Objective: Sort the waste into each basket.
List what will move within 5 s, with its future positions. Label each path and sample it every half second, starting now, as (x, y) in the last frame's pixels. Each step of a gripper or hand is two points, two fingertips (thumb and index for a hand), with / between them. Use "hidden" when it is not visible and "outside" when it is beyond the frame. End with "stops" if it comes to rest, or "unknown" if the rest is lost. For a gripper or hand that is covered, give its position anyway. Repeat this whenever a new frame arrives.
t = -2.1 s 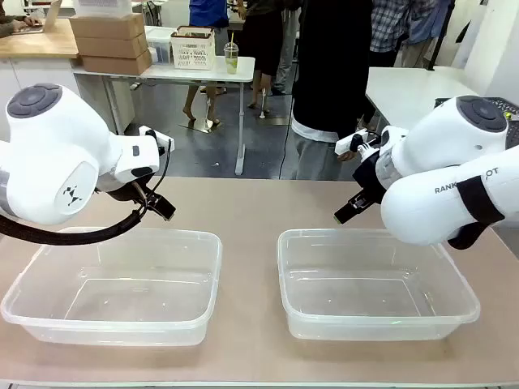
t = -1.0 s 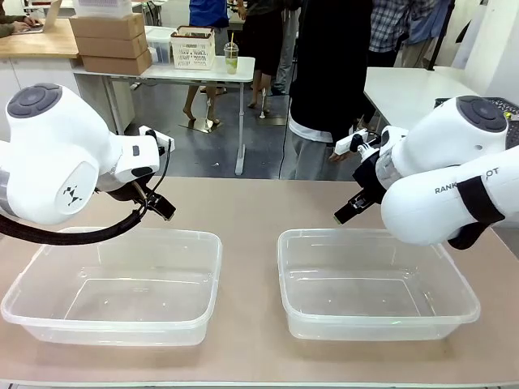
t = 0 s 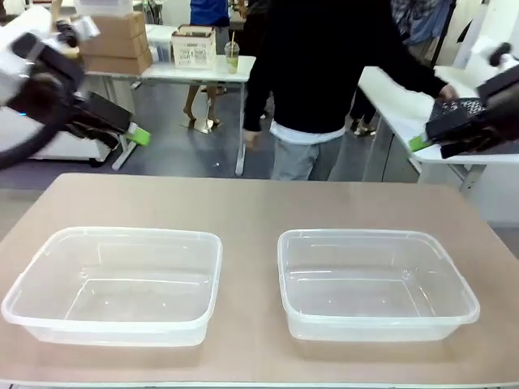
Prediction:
dark gray woven basket: (485, 128) (447, 165) (425, 201) stops
crushed red can: hidden hidden (452, 222) (452, 224) (452, 224) (452, 224) (450, 223) (448, 222) (448, 222) (443, 214) (443, 215)
crushed black and silver can: hidden hidden (431, 212) (431, 213) (431, 213) (424, 208) (414, 201) hidden hidden hidden hidden
hand on the left: (257, 143)/(251, 151) (250, 153)/(246, 162) (300, 143)/(301, 151) (377, 145)/(386, 153) (425, 181)/(441, 202) (444, 197)/(450, 214) (443, 195)/(445, 210) (418, 187)/(418, 201) (414, 188)/(406, 200) (416, 192)/(407, 203) (414, 194)/(404, 206)
hand on the right: (446, 99)/(456, 99) (439, 130)/(452, 130) (437, 160)/(449, 163) (444, 156)/(452, 165) outside outside outside (434, 196)/(440, 206) (442, 193)/(454, 205) (430, 190)/(438, 201) (430, 199)/(443, 206)
robot's left gripper: (142, 140)/(117, 142) (46, 101)/(54, 140) (63, 100)/(68, 135) (27, 153)/(22, 173) outside (5, 219)/outside (33, 230)/(1, 223) (31, 255)/(1, 242) (45, 279)/(35, 274) (46, 281)/(45, 280) (45, 276)/(43, 275)
robot's right gripper: (442, 153)/(414, 144) outside (507, 155)/(508, 119) (387, 147)/(374, 112) (264, 222)/(226, 206) (262, 262)/(207, 255) (259, 281)/(202, 283) (248, 301)/(196, 302) (221, 303)/(189, 303) (220, 301)/(194, 301) (214, 303)/(210, 303)

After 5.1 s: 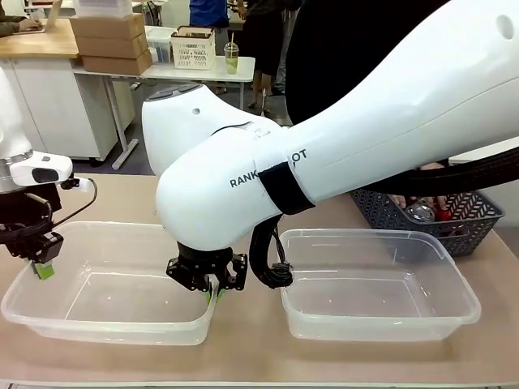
clear plastic bin: (116, 284) (113, 263) (109, 242) (155, 223) (223, 240) (247, 256) stops
clear plastic bin: (374, 284) (374, 284) (374, 284) (374, 284) (378, 288) (381, 291) (382, 292) stops
crushed red can: (417, 200) (431, 201) (445, 202) (433, 199) (420, 195) (418, 194) (418, 194) (417, 194) (389, 210) (343, 237) (304, 261)
crushed black and silver can: hidden hidden (397, 199) (399, 197) hidden hidden hidden hidden hidden hidden (408, 203)
hand on the left: (414, 194)/(404, 207) (424, 194)/(422, 209) (434, 193)/(441, 212) (428, 183)/(425, 199) (423, 182)/(412, 194) outside outside outside outside outside (344, 109)/(342, 127)
hand on the right: (430, 201)/(444, 207) (426, 192)/(442, 200) (423, 182)/(440, 193) (421, 173)/(438, 198) (426, 180)/(438, 200) (429, 185)/(439, 196) (428, 182)/(438, 192) (426, 179)/(438, 188) outside outside outside
robot's left gripper: (45, 275)/(43, 274) (21, 256)/(18, 256) (18, 229)/(14, 228) (54, 209)/(50, 210) (145, 231)/(141, 231) (158, 245)/(155, 245) stops
robot's right gripper: (213, 302)/(210, 302) (218, 267)/(215, 268) (223, 246)/(220, 246) (258, 230)/(255, 230) (341, 265)/(337, 265) (350, 279)/(346, 278) stops

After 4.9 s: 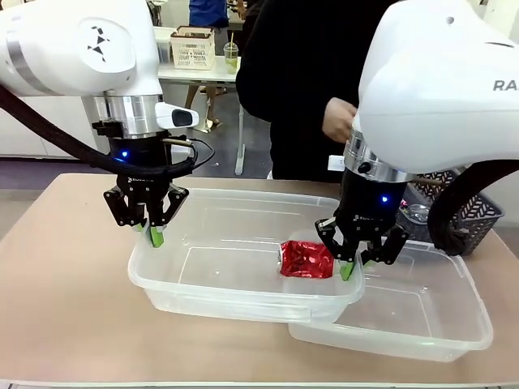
clear plastic bin: (247, 256) (247, 256) (247, 256) (247, 256) (247, 256) (247, 256) (247, 251) (246, 222) (244, 187) (241, 194) (242, 193)
crushed red can: (306, 259) (302, 266) (302, 270) (302, 272) (303, 273) (303, 275) (303, 272) (302, 243) (291, 202) (286, 209) (287, 210)
crushed red can: hidden (295, 156) (255, 239) (252, 250) (253, 255) (254, 259) (254, 258) (252, 230) (248, 196) (246, 201) (247, 200)
crushed black and silver can: (408, 203) (408, 203) hidden (312, 147) (254, 232) (252, 251) (251, 262) (251, 233) (248, 198) (245, 204) (246, 203)
hand on the left: (359, 113)/(357, 130) (302, 125)/(296, 144) (288, 162)/(279, 178) (309, 134)/(316, 155) (256, 197)/(238, 212) (244, 158)/(237, 184) (227, 128)/(228, 163) (195, 129)/(196, 168) (182, 125)/(189, 174) (187, 135)/(187, 180) (187, 133)/(185, 180)
hand on the right: outside (408, 195)/(417, 200) outside (345, 109)/(362, 120) outside outside outside (333, 122)/(329, 174) (315, 129)/(310, 178) (306, 147)/(304, 186) (306, 146)/(304, 186)
robot's left gripper: (157, 244)/(153, 244) (157, 244)/(153, 244) (157, 244)/(153, 244) (157, 244)/(153, 244) (157, 244)/(153, 244) (157, 244)/(153, 244) (157, 244)/(153, 244) (157, 199)/(154, 199) (169, 182)/(166, 182) (165, 184)/(163, 184) (170, 183)/(159, 182)
robot's right gripper: (350, 279)/(347, 278) (350, 279)/(347, 278) (350, 279)/(347, 278) (350, 279)/(347, 279) (350, 279)/(347, 279) (350, 279)/(347, 279) (350, 279)/(347, 279) (347, 229)/(344, 229) (327, 203)/(324, 203) (321, 208)/(319, 208) (328, 207)/(315, 207)

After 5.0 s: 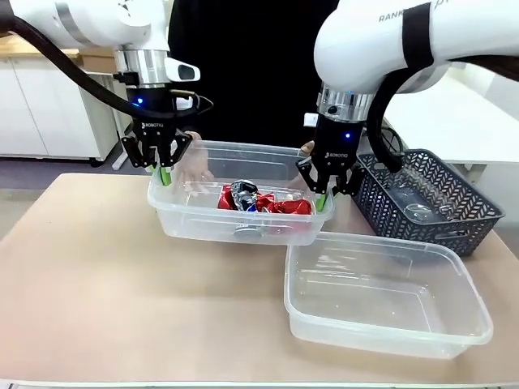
clear plastic bin: (242, 193) (251, 174) (250, 154) (238, 152) (224, 150) (139, 156) (85, 188) (76, 195) stops
crushed red can: (287, 210) (298, 193) (289, 172) (276, 170) (260, 169) (160, 160) (108, 187) (101, 194) stops
crushed red can: (247, 200) (255, 180) (255, 160) (244, 159) (233, 155) (134, 165) (82, 201) (75, 209) stops
crushed black and silver can: (246, 203) (256, 186) (255, 164) (245, 162) (229, 159) (138, 160) (82, 187) (73, 194) stops
hand on the left: (187, 133)/(185, 180) (197, 120)/(193, 170) (204, 112)/(204, 153) (195, 112)/(195, 151) (185, 113)/(188, 148) (135, 117)/(141, 143) (119, 143)/(110, 166) outside outside outside (423, 182)/(427, 205)
hand on the right: (306, 146)/(304, 186) (315, 130)/(311, 176) (304, 116)/(302, 156) (293, 117)/(292, 152) (285, 117)/(285, 155) (227, 121)/(223, 165) outside (295, 146)/(297, 160) (316, 139)/(318, 158) (380, 130)/(392, 139) outside
robot's left gripper: (170, 183)/(159, 182) (180, 153)/(159, 154) (176, 139)/(141, 145) (184, 142)/(146, 149) (183, 141)/(144, 147) (287, 172)/(236, 177) (336, 238)/(281, 232) (320, 270)/(270, 268) (322, 304)/(271, 304) (320, 296)/(270, 298) (313, 299)/(281, 300)
robot's right gripper: (328, 207)/(315, 207) (347, 178)/(326, 169) (367, 155)/(339, 132) (364, 156)/(331, 129) (366, 151)/(334, 124) (440, 187)/(404, 171) outside/(490, 222) (509, 277)/(446, 278) (489, 300)/(428, 301) (478, 287)/(423, 283) (478, 278)/(444, 278)

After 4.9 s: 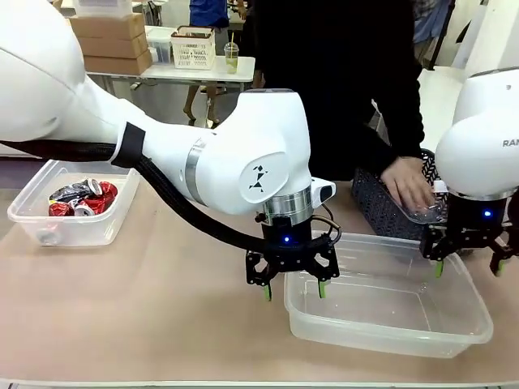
clear plastic bin: (384, 294) (384, 294) (386, 290) (378, 281) (324, 259) (269, 237) stops
clear bottle with black neck ring: (424, 191) (424, 194) (426, 196) (427, 197) (426, 197) (425, 197) (417, 200) (404, 179) (368, 185) (315, 214) (263, 243)
crumpled clear plastic bottle: (420, 207) (421, 208) (426, 210) (431, 212) (431, 212) (430, 212) (428, 213) (432, 214) (435, 215) stops
hand on the left: (427, 182)/(432, 206) (408, 181)/(407, 202) (408, 190)/(409, 209) (418, 203)/(423, 220) (415, 202)/(415, 219) (413, 200)/(406, 217) outside (344, 142)/(353, 154) (338, 133)/(346, 153) (328, 119)/(335, 151) (319, 105)/(325, 150)
hand on the right: outside (408, 185)/(429, 186) (407, 177)/(431, 190) (405, 168)/(435, 194) (409, 171)/(437, 194) (412, 174)/(439, 194) (405, 184)/(445, 199) (403, 159)/(417, 175) outside outside outside
robot's left gripper: (317, 297)/(278, 299) (304, 299)/(293, 299) (295, 297)/(289, 297) (282, 270)/(279, 270) (252, 253)/(248, 254) (165, 249)/(161, 250) (160, 255)/(155, 256) stops
robot's right gripper: (486, 277)/(445, 277) (452, 282)/(441, 282) (456, 284)/(450, 284) (483, 287)/(481, 286) (478, 277)/(475, 277) (367, 223)/(365, 223) (354, 216)/(352, 216) stops

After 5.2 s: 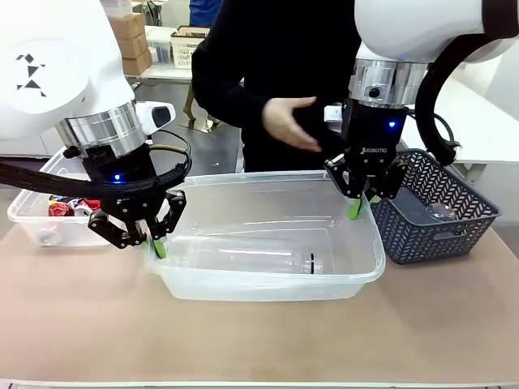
clear plastic bin: (267, 236) (267, 236) (267, 236) (267, 236) (267, 236) (267, 235) (267, 235) (257, 218) (245, 207) (243, 212) (245, 211)
clear bottle with black neck ring: (242, 254) (242, 255) (242, 255) (242, 255) (242, 255) (242, 255) (242, 254) (238, 235) (232, 218) stops
clear bottle with blue cap and pink label: hidden hidden (245, 231) (246, 233) (247, 235) (247, 235) (247, 235) (238, 217) (228, 203) stops
crumpled clear plastic bottle: (438, 215) (429, 213) (397, 211) (328, 207) (259, 203) (242, 202) (238, 201) (229, 192) (217, 189) (209, 197) (211, 197)
hand on the left: (315, 100)/(320, 149) (269, 141)/(263, 164) (243, 158)/(231, 167) (247, 137)/(238, 149) (251, 117)/(244, 132) (226, 119)/(228, 143) (194, 126)/(206, 161) (185, 140)/(193, 182) (187, 156)/(187, 197) (186, 163)/(186, 200) (187, 163)/(187, 199)
hand on the right: outside outside (407, 207)/(440, 208) outside outside outside (332, 135)/(316, 180) (315, 147)/(305, 190) (297, 162)/(292, 202) (295, 168)/(290, 206) (296, 168)/(292, 206)
robot's left gripper: (160, 255)/(156, 256) (160, 255)/(156, 256) (160, 255)/(156, 256) (160, 255)/(156, 256) (160, 255)/(156, 256) (160, 255)/(156, 256) (160, 255)/(156, 256) (166, 226)/(162, 227) (170, 227)/(167, 227) (165, 227)/(162, 228) (169, 226)/(159, 228)
robot's right gripper: (356, 217)/(353, 217) (356, 217)/(353, 217) (356, 217)/(353, 217) (356, 217)/(353, 217) (356, 217)/(353, 217) (356, 217)/(353, 217) (356, 217)/(353, 217) (333, 186)/(331, 186) (305, 191)/(304, 191) (310, 194)/(308, 194) (313, 193)/(306, 193)

